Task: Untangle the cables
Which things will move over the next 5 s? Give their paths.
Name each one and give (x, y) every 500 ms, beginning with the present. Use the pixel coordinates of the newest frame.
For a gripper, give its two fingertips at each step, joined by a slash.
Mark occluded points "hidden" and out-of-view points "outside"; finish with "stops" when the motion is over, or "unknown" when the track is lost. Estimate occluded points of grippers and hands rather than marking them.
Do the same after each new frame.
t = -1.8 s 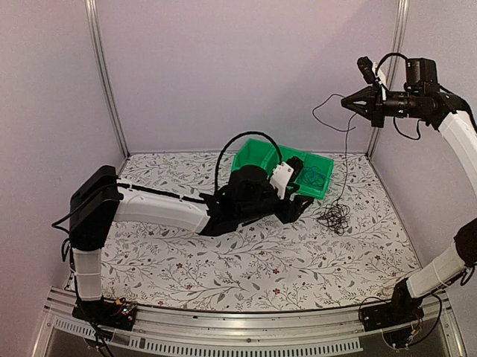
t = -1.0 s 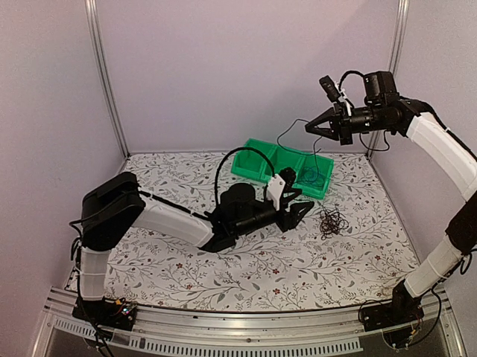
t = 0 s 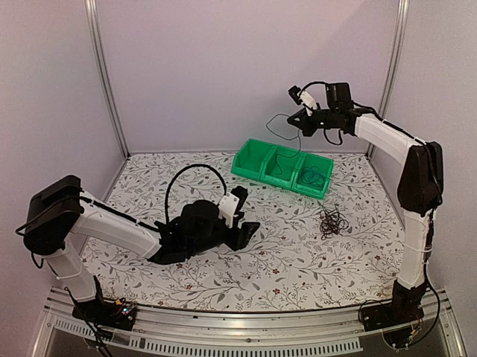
thin dark cable: (284, 144) (284, 160) (282, 170) stops
dark blue cable: (333, 219) (333, 219) (333, 219) (333, 219) (333, 219) (333, 219) (333, 219) (333, 218) (333, 214) (321, 206) (304, 190)
thin brown cable: (332, 222) (332, 222) (332, 222) (332, 222) (332, 222) (332, 222) (332, 222) (332, 223) (331, 223) (316, 226) (289, 222)
long brown cable: (332, 222) (332, 222) (332, 222) (332, 222) (332, 222) (332, 222) (332, 222) (332, 223) (331, 224) (316, 226) (290, 223)
short brown cable: (331, 224) (331, 224) (331, 224) (331, 224) (331, 224) (331, 224) (331, 224) (331, 224) (330, 224) (316, 226) (289, 223)
robot's left gripper: (243, 215)/(258, 225) (243, 216)/(257, 225) (243, 218)/(257, 227) (244, 219)/(258, 228) (245, 219)/(259, 228) (254, 220)/(267, 230) (258, 221)/(271, 230) (258, 223)/(272, 232) (265, 219)/(278, 228) (285, 200)/(299, 214) (310, 198)/(319, 206)
robot's right gripper: (288, 121)/(288, 121) (289, 149)/(289, 148) (288, 158)/(288, 158) (281, 167)/(285, 160) (296, 165)/(303, 151) (338, 192)/(346, 185) (332, 207)/(339, 203) (332, 205)/(333, 205) (334, 189)/(335, 189) (316, 174)/(316, 173) (306, 145)/(306, 145)

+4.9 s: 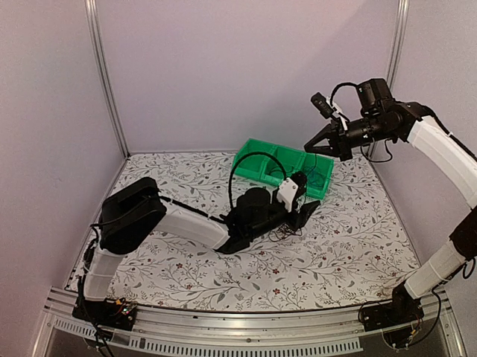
dark blue cable: (300, 202) (316, 154) (319, 155) (307, 196) (306, 192) (305, 185) (316, 143) (338, 125) (331, 165) (316, 208) (305, 224)
thin brown cable: (286, 228) (296, 202) (303, 214) (299, 242) (297, 240) (295, 239) (288, 227) (285, 225) (279, 226) (274, 229) (275, 233)
long brown cable: (287, 229) (297, 204) (304, 217) (299, 244) (297, 242) (295, 241) (289, 229) (287, 228) (282, 229) (278, 233) (279, 237)
short brown cable: (287, 229) (296, 205) (303, 218) (299, 245) (297, 243) (295, 241) (289, 229) (287, 228) (281, 228) (277, 232) (278, 236)
robot's left gripper: (306, 191)/(319, 203) (304, 215)/(305, 216) (279, 222)/(286, 226) (279, 205)/(292, 215) (289, 199)/(303, 208) (302, 200)/(316, 209) (281, 203)/(287, 204) (278, 207)/(285, 208) (263, 214)/(267, 216) (264, 203)/(265, 203) (276, 213)/(277, 215)
robot's right gripper: (306, 149)/(306, 149) (318, 96)/(318, 96) (331, 54)/(331, 53) (311, 117)/(311, 117) (308, 113)/(308, 112) (305, 115)/(304, 114) (357, 38)/(357, 38) (396, 20)/(396, 20) (392, 48)/(392, 48) (360, 176)/(363, 171) (320, 221)/(323, 209)

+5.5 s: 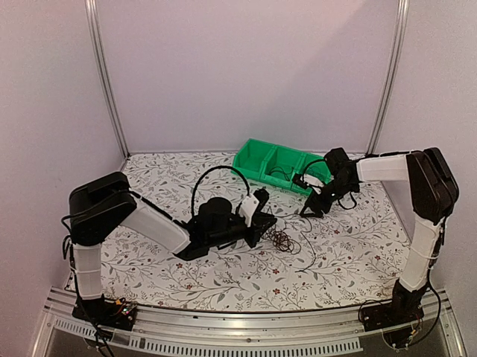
dark blue cable: (294, 232) (294, 232) (294, 234) (286, 194) (305, 107) (298, 133) (282, 125) (283, 128) (285, 139) (282, 158) (282, 159)
thin brown cable: (278, 239) (278, 239) (278, 239) (281, 240) (279, 243) (277, 244) (269, 246) stops
long brown cable: (282, 241) (282, 241) (282, 241) (286, 241) (284, 244) (282, 246) (274, 248) stops
short brown cable: (281, 240) (281, 240) (281, 240) (285, 240) (282, 243) (280, 245) (274, 247) stops
robot's left gripper: (274, 219)/(276, 221) (273, 221)/(275, 223) (273, 220)/(275, 223) (272, 235)/(274, 237) (273, 235)/(275, 237) (265, 222)/(273, 229) (251, 223)/(260, 229) (245, 227)/(257, 236) (244, 227)/(257, 235) stops
robot's right gripper: (301, 215)/(306, 205) (312, 231)/(315, 219) (299, 235)/(301, 224) (295, 157)/(295, 156) (321, 21)/(321, 20) (295, 86)/(295, 85) (288, 92)/(289, 92) (284, 94)/(284, 93) (289, 103)/(289, 103) (289, 138)/(289, 137) (282, 141)/(283, 140)

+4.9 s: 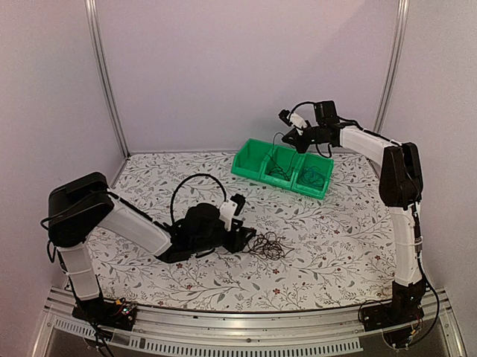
thin brown cable: (266, 246) (266, 246) (266, 246) (266, 246) (266, 246) (265, 246) (264, 246) (262, 246) (261, 246) (251, 226) (190, 142)
long brown cable: (271, 248) (271, 248) (271, 248) (271, 248) (271, 248) (271, 248) (271, 248) (271, 248) (273, 248) (280, 244) (282, 239)
short brown cable: (271, 248) (271, 248) (271, 248) (271, 248) (271, 248) (271, 248) (271, 248) (271, 248) (272, 248) (278, 243) (279, 238)
robot's left gripper: (242, 224)/(255, 232) (243, 224)/(256, 232) (245, 226)/(257, 233) (243, 228)/(256, 235) (243, 228)/(256, 235) (241, 226)/(254, 234) (236, 235)/(248, 240) (247, 232)/(248, 232) (245, 235)/(247, 236) (235, 199)/(235, 199) (172, 109)/(172, 109)
robot's right gripper: (283, 140)/(283, 140) (287, 141)/(287, 141) (299, 148)/(299, 147) (283, 156)/(283, 156) (283, 162)/(287, 157) (297, 160)/(303, 148) (297, 213)/(301, 202) (269, 245)/(269, 233) (266, 251)/(267, 239) (268, 245)/(269, 239) (270, 240)/(273, 232)

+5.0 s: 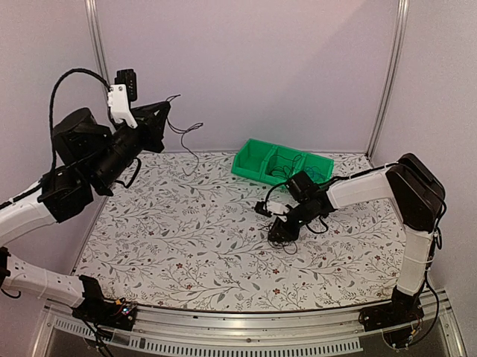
thin brown cable: (185, 135) (207, 144) (230, 149) (247, 151) (249, 148) (251, 152) (253, 159) (255, 163) stops
robot's left gripper: (169, 105)/(170, 105) (187, 114)/(187, 114) (213, 134)/(214, 134) (239, 124)/(239, 124) (249, 118)/(249, 118) (243, 133)/(244, 133) (248, 144)/(248, 145) (238, 157)/(247, 159) (243, 165)/(255, 170) (254, 214)/(266, 218) (265, 228)/(274, 230)
robot's right gripper: (271, 239)/(274, 231) (280, 226)/(285, 213) (315, 182)/(323, 171) (325, 207)/(332, 193) (323, 211)/(329, 197) (322, 214)/(328, 200) (321, 217)/(328, 203) (321, 217)/(327, 204) (313, 221)/(318, 209) (293, 240)/(299, 229) (295, 228)/(296, 226)

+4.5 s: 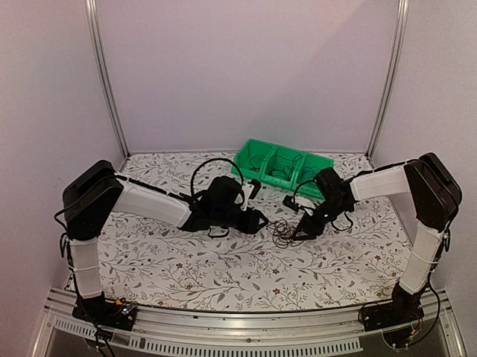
long brown cable: (284, 234) (288, 234) (286, 233) (285, 233) (286, 233) (287, 233) (289, 229) (300, 204) (308, 171) (308, 113) (329, 130)
short brown cable: (282, 233) (285, 232) (284, 232) (284, 231) (284, 231) (285, 231) (288, 228) (296, 216) (296, 218) (297, 208) (296, 202)
robot's left gripper: (256, 218)/(267, 222) (266, 228)/(275, 230) (271, 226)/(273, 226) (270, 228)/(271, 228) (270, 229)/(270, 229) (270, 229)/(270, 229) (269, 220)/(276, 221) (296, 212)/(299, 214) (303, 203)/(303, 203) (289, 226)/(290, 226) (271, 228)/(276, 230)
robot's right gripper: (293, 238)/(298, 230) (294, 222)/(295, 221) (298, 210)/(301, 201) (299, 240)/(303, 231) (295, 230)/(299, 222) (295, 230)/(297, 225) (299, 219)/(299, 218) (292, 182)/(292, 182) (305, 111)/(306, 110) (323, 56)/(323, 56) (319, 68)/(320, 67)

